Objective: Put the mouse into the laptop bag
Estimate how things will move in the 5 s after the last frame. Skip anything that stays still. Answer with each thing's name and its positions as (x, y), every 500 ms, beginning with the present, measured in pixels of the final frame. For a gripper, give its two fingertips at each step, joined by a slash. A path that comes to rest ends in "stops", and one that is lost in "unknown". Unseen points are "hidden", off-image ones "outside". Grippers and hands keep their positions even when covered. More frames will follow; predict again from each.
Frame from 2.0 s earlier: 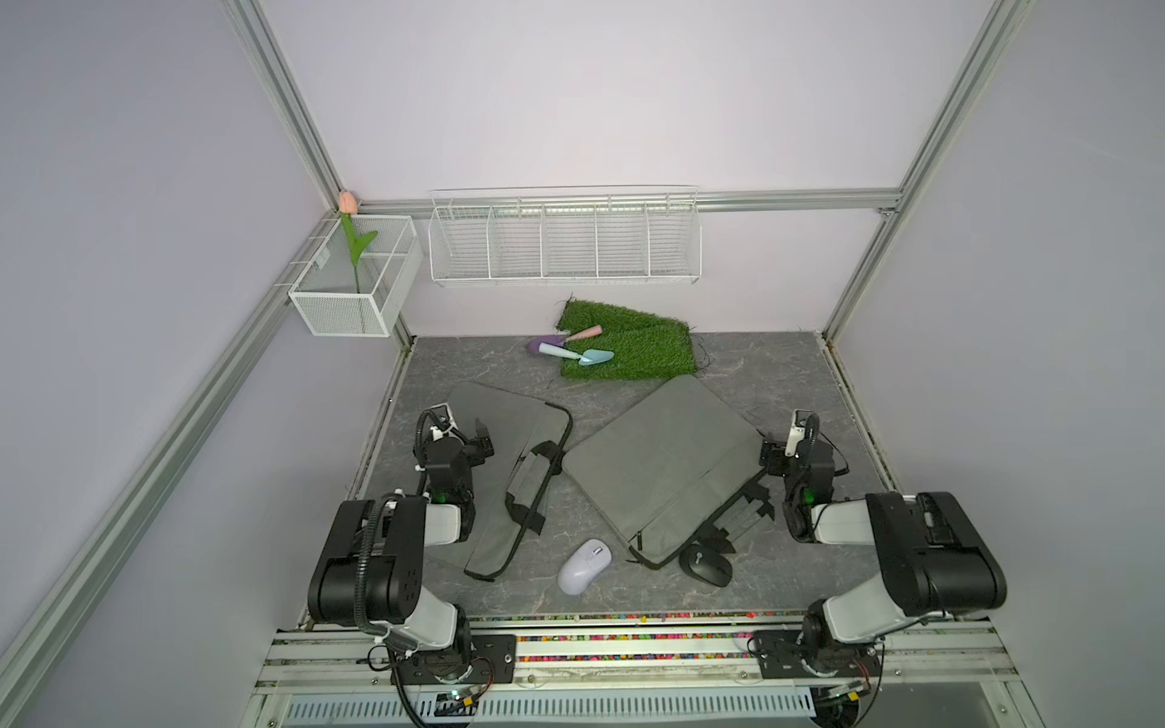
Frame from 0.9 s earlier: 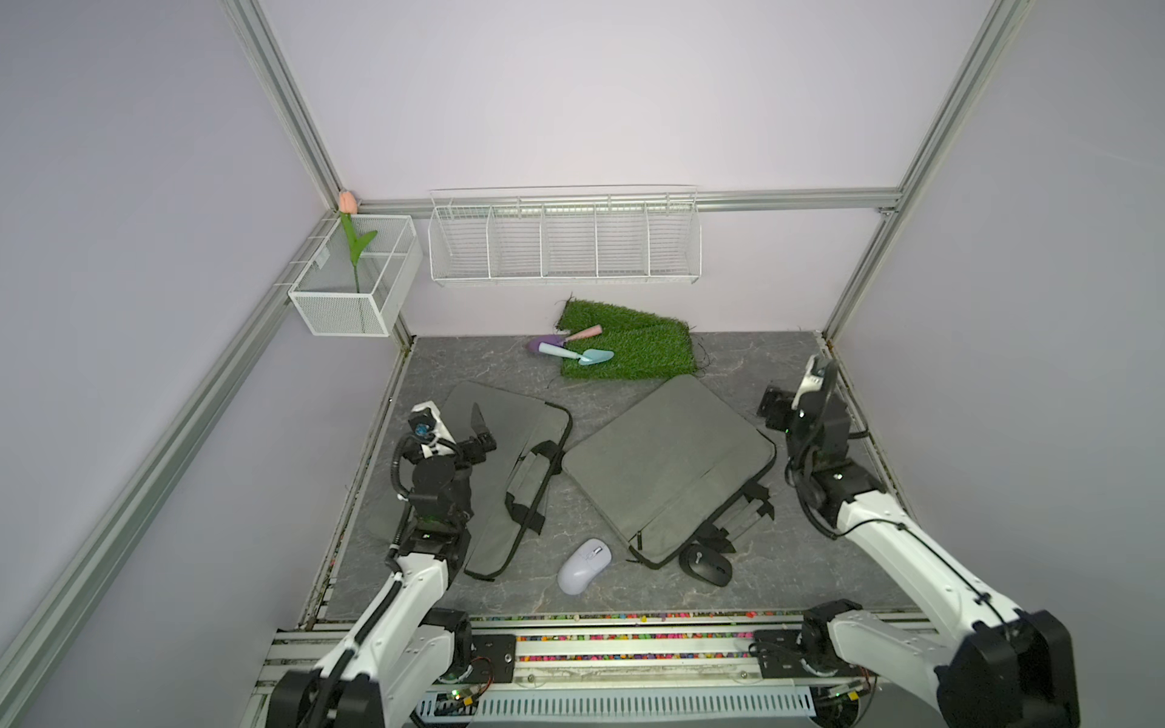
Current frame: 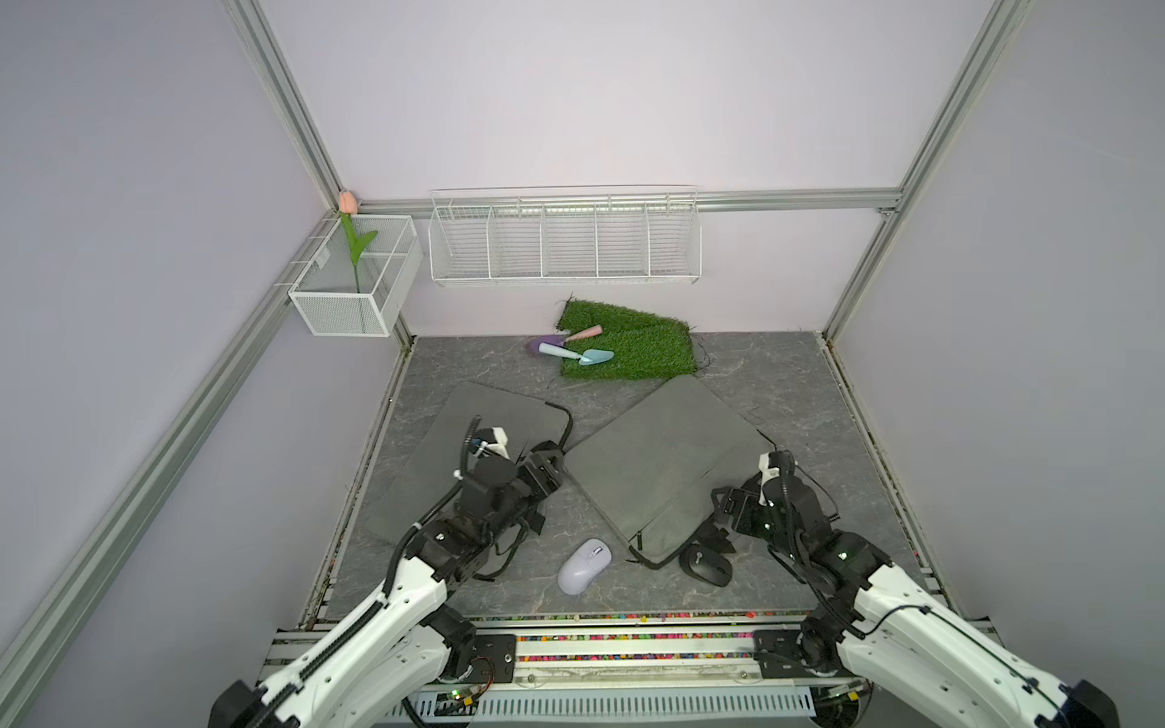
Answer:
robot's left gripper: (529, 470)/(556, 454) (586, 475)/(619, 463) (602, 469)/(634, 459) (634, 470)/(660, 463) (654, 467)/(658, 466) (622, 483)/(643, 473) (586, 501)/(609, 485) (581, 499)/(604, 483) (578, 496)/(601, 480) (595, 484)/(620, 468) (651, 468)/(671, 455)
robot's right gripper: (714, 490)/(752, 501) (712, 480)/(746, 499) (704, 443)/(728, 458) (721, 436)/(757, 450) (664, 533)/(699, 528) (632, 564)/(663, 558) (635, 561)/(663, 560) (641, 556)/(661, 557) (645, 555)/(654, 555) (649, 557)/(649, 557) (638, 563)/(639, 563)

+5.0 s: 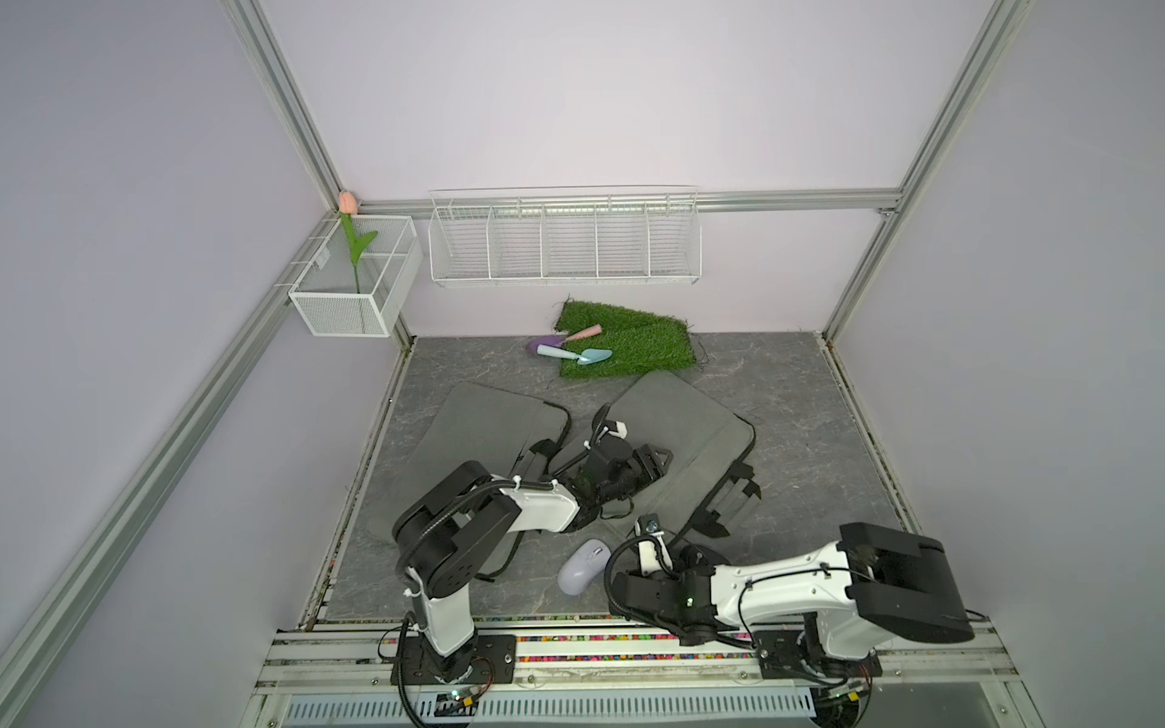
grey laptop bag: (663, 457) (663, 457) (660, 456) (655, 455) (653, 457) (646, 457) stops
robot's left gripper: (651, 468)/(671, 455) (653, 467)/(658, 455) (650, 466)/(654, 454) (647, 464)/(652, 450) (636, 488)/(652, 470) (662, 508)/(679, 492) (672, 514)/(684, 498) (673, 514)/(685, 498) (673, 511)/(684, 495) (639, 509)/(656, 486) (611, 549)/(631, 516)
robot's right gripper: (638, 563)/(639, 563) (644, 564)/(645, 564) (671, 560)/(672, 560) (695, 548)/(695, 548) (659, 552)/(660, 551) (654, 558)/(655, 557) (669, 555)/(670, 555) (682, 550)/(683, 550) (680, 538)/(681, 538) (669, 536)/(670, 536) (657, 528)/(658, 527)

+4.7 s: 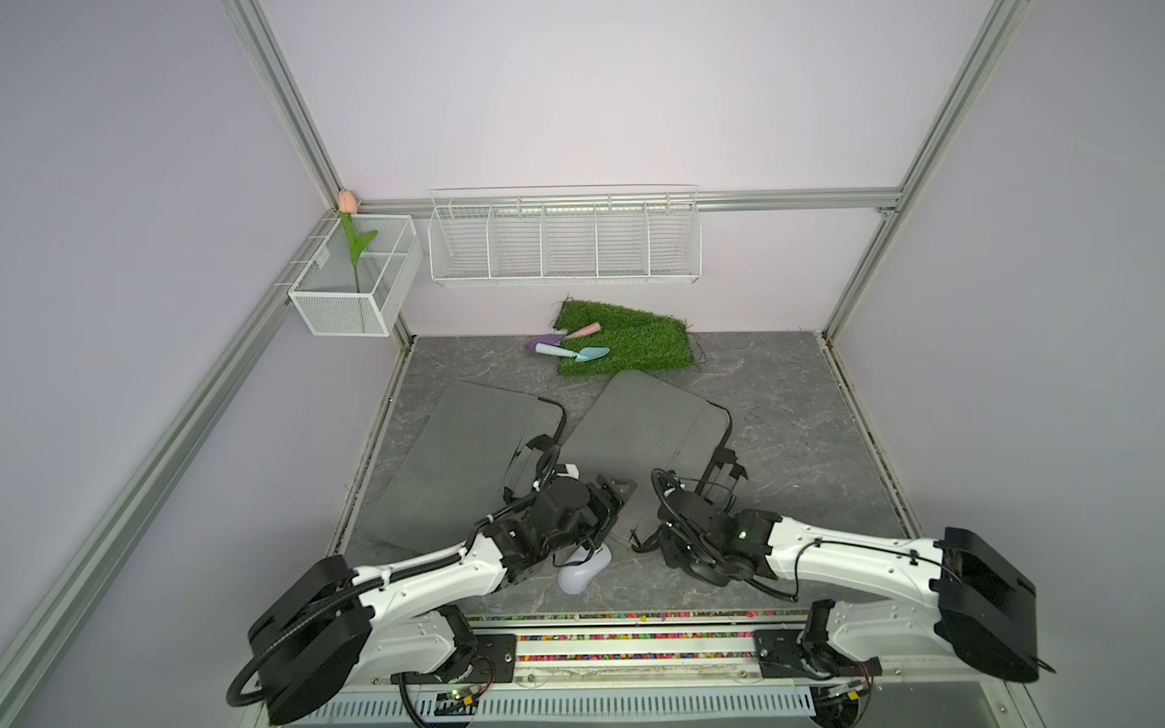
grey laptop bag: (641, 453) (638, 452) (635, 451) (631, 447) (624, 445) (620, 444) (619, 444) (636, 444) (652, 444) (664, 444) (649, 444)
robot's left gripper: (617, 514)/(634, 485) (622, 558)/(640, 526) (636, 545)/(648, 517) (629, 521)/(630, 519) (614, 508)/(615, 506) (612, 502)/(613, 501) (598, 494)/(599, 492) (573, 481)/(574, 479) (586, 441)/(588, 440) (575, 442)/(588, 424) (591, 479)/(615, 447)
robot's right gripper: (664, 532)/(665, 532) (656, 527)/(657, 526) (662, 524)/(663, 524) (662, 522)/(663, 522) (664, 516)/(664, 516) (683, 499)/(683, 499) (712, 484)/(712, 484) (744, 478)/(744, 479) (759, 491)/(760, 491) (715, 525)/(715, 525) (679, 528)/(680, 528)

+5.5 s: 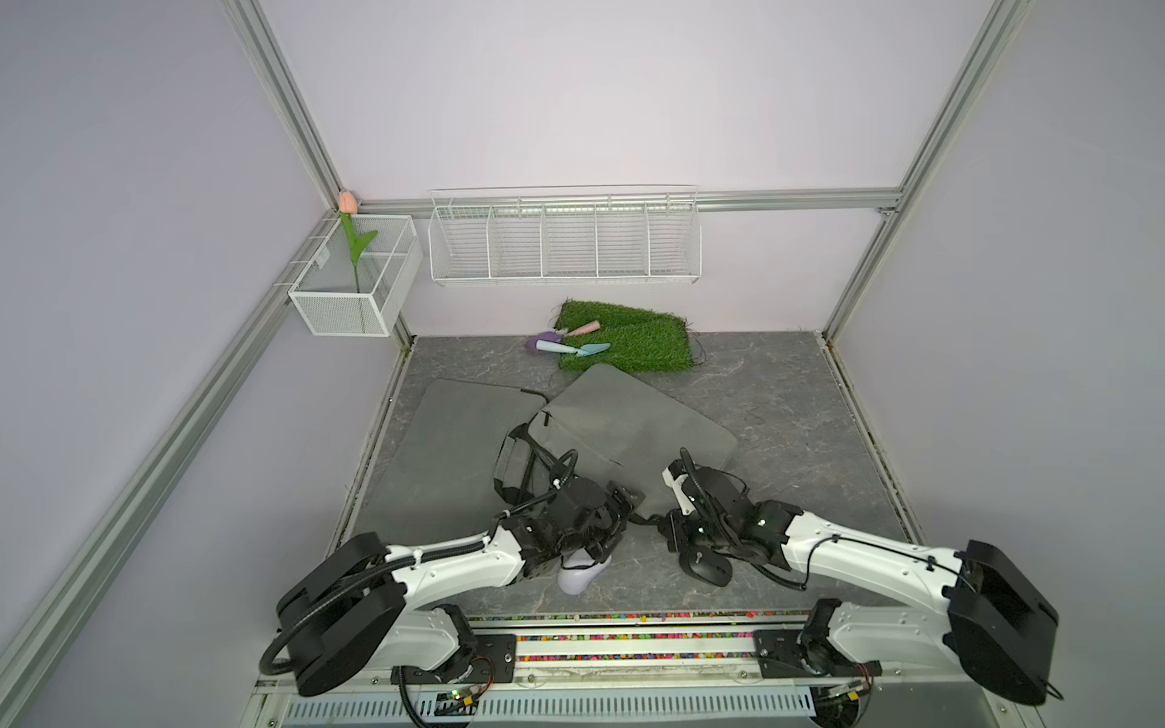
grey laptop bag: (632, 444) (628, 444) (626, 444) (625, 443) (626, 440) (637, 433) (650, 431) (652, 431) (656, 429) (662, 428) (666, 430)
robot's left gripper: (622, 532)/(642, 497) (641, 516)/(650, 497) (636, 506)/(639, 501) (630, 501)/(630, 500) (635, 498)/(635, 498) (664, 489)/(685, 462) (556, 458)/(586, 425) (551, 467)/(579, 444) (571, 486)/(597, 463) (609, 493)/(627, 479) (614, 505)/(638, 487)
robot's right gripper: (658, 526)/(659, 526) (649, 522)/(650, 521) (650, 520)/(651, 520) (659, 525)/(659, 525) (671, 515)/(672, 515) (723, 492)/(724, 492) (749, 463)/(750, 463) (756, 443)/(782, 463) (707, 515)/(744, 525) (686, 553)/(724, 550) (677, 580)/(718, 566)

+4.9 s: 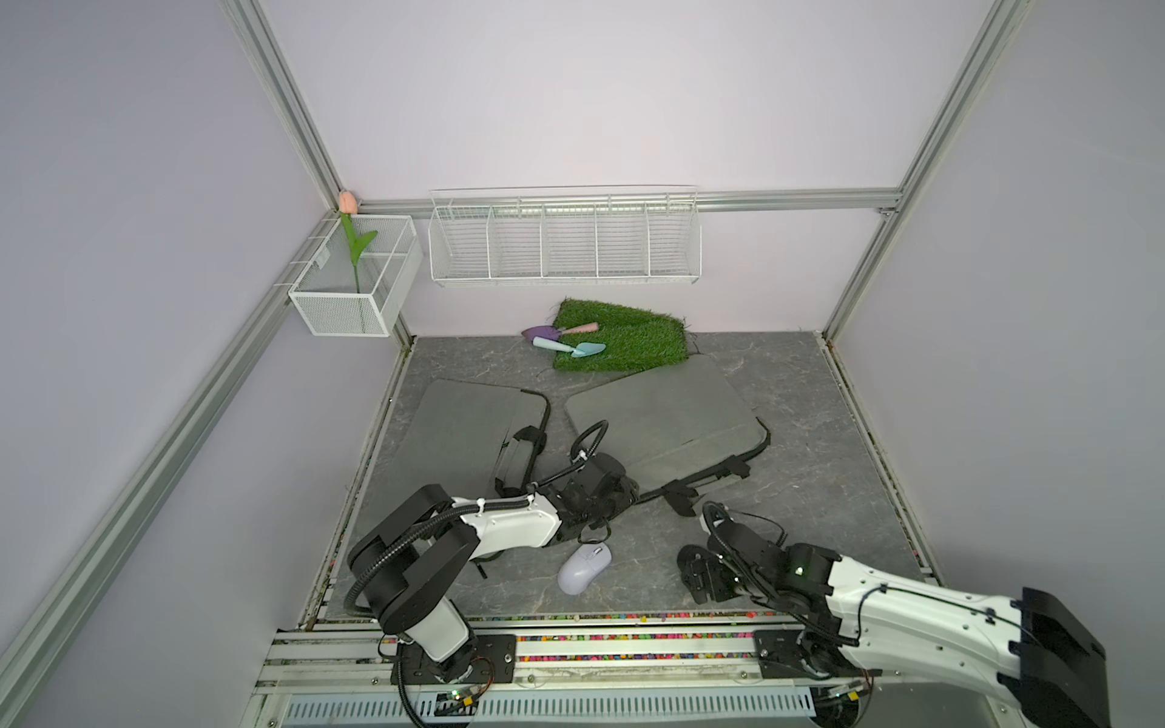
black computer mouse: (695, 571) (690, 574) (692, 567) (715, 536) (744, 524) (758, 530) (761, 533) (759, 533) (759, 533) (744, 530) (729, 526)
robot's left gripper: (617, 501)/(636, 487) (583, 493)/(614, 472) (558, 473)/(601, 467) (600, 487)/(639, 502) (649, 476)/(681, 497) (693, 474)/(718, 495) (704, 478)/(724, 496) (708, 481)/(720, 492) (716, 486)/(716, 487) (729, 464)/(729, 464) (758, 458)/(758, 458)
robot's right gripper: (683, 576)/(723, 565) (672, 574)/(711, 559) (674, 569)/(699, 559) (702, 530)/(728, 529) (732, 518)/(758, 523) (745, 523)/(770, 531) (747, 527)/(771, 535) (746, 528)/(769, 536) (746, 528)/(769, 536) (741, 529)/(764, 536) (727, 531)/(748, 534)

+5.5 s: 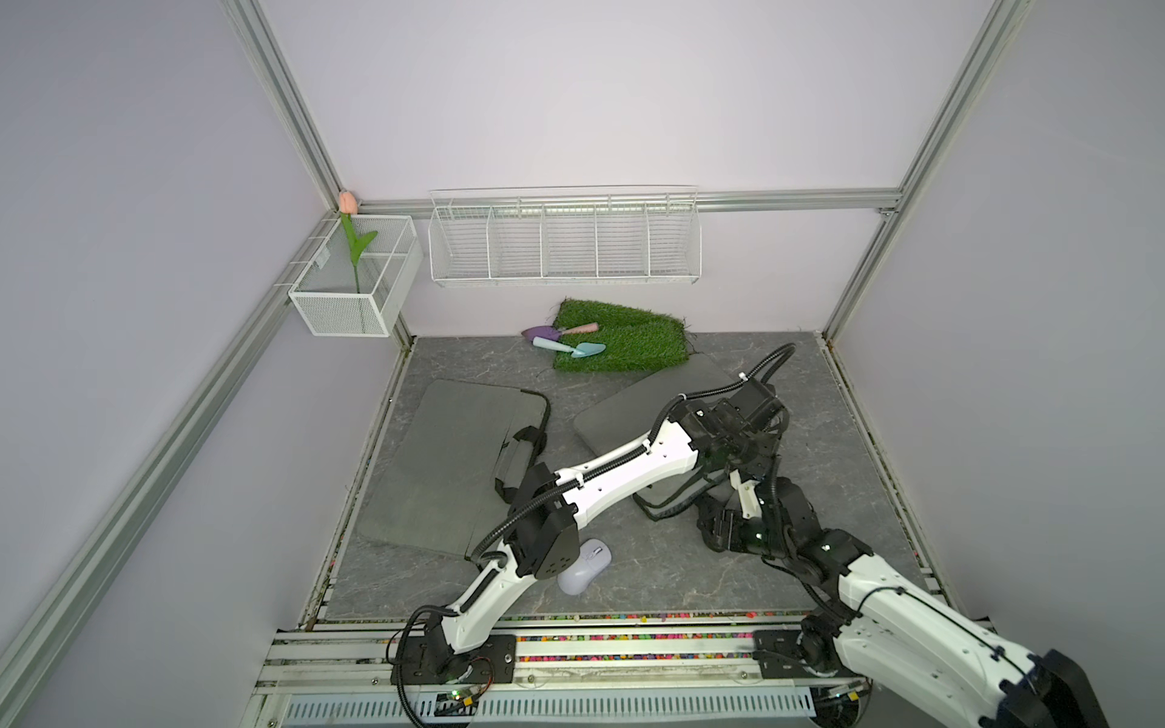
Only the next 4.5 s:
black computer mouse: (714, 522) (704, 507) (699, 495) (693, 488) (690, 486) hidden hidden hidden hidden hidden
robot's left gripper: (764, 458)/(764, 458) (766, 446)/(766, 446) (769, 439)/(769, 439) (774, 432)/(774, 432) (777, 427)/(777, 427) (772, 432)/(772, 432) (772, 435)/(772, 435) (771, 432)/(771, 432) (761, 426)/(786, 429) (687, 392)/(729, 391)
robot's right gripper: (700, 522)/(721, 525) (691, 502)/(711, 508) (686, 487)/(705, 497) (674, 484)/(696, 497) (675, 481)/(696, 493) (711, 487)/(730, 498) (713, 499)/(722, 503) (683, 497)/(689, 500) (701, 490)/(715, 497) (757, 479)/(778, 499)

